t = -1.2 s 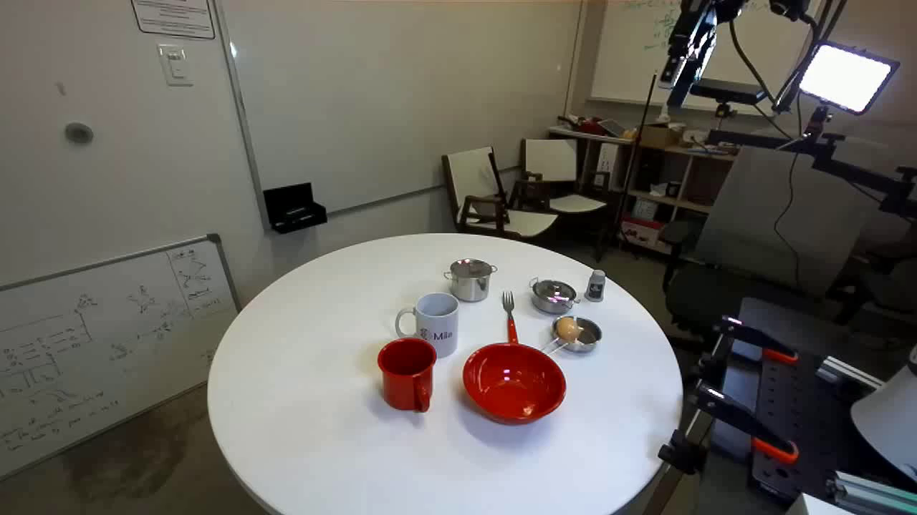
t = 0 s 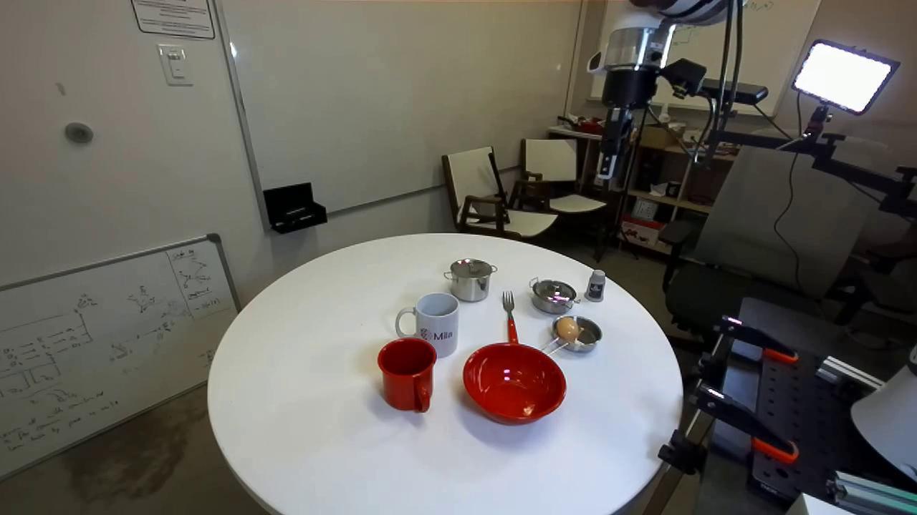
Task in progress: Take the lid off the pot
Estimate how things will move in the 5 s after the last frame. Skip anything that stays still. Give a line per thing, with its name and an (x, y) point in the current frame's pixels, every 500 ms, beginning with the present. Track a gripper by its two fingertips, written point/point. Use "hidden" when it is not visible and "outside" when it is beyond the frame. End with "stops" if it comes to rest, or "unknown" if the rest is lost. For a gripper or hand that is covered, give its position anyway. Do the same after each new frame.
gripper: (612, 176)/(604, 179) (594, 188)/(576, 195) (594, 191)/(577, 198) (578, 227)/(559, 233) (566, 257)/(547, 264) (566, 271)/(546, 279) (566, 275)/(545, 284) (566, 276)/(545, 286) (563, 282)/(548, 290) (557, 286)/(553, 288) (557, 277)/(553, 279)

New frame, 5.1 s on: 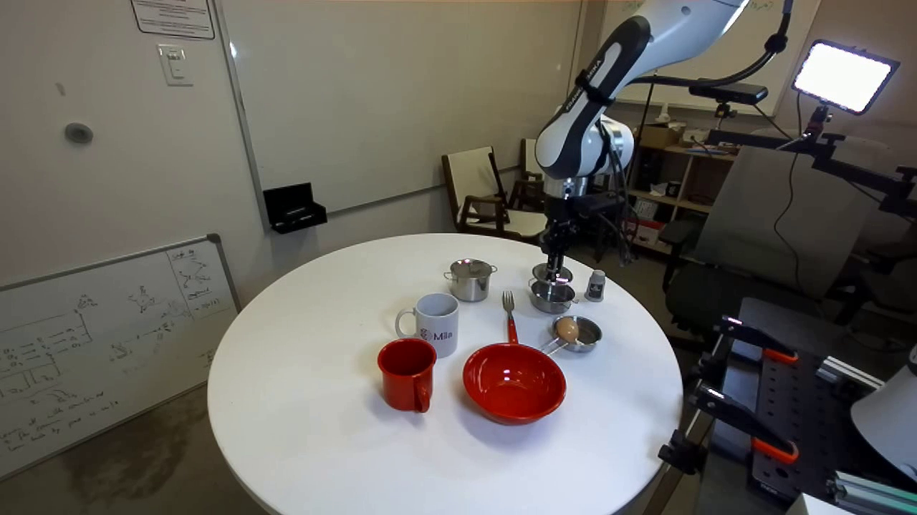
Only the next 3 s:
small steel pot lid: (552, 273) (545, 254) (534, 252) (519, 261) (507, 270) (504, 278) (503, 280)
gripper: (557, 267)/(553, 269) (551, 245)/(547, 248) (539, 244)/(536, 247) (519, 255)/(516, 258) (511, 264)/(508, 267) (512, 259)/(502, 268) (513, 248)/(496, 261)

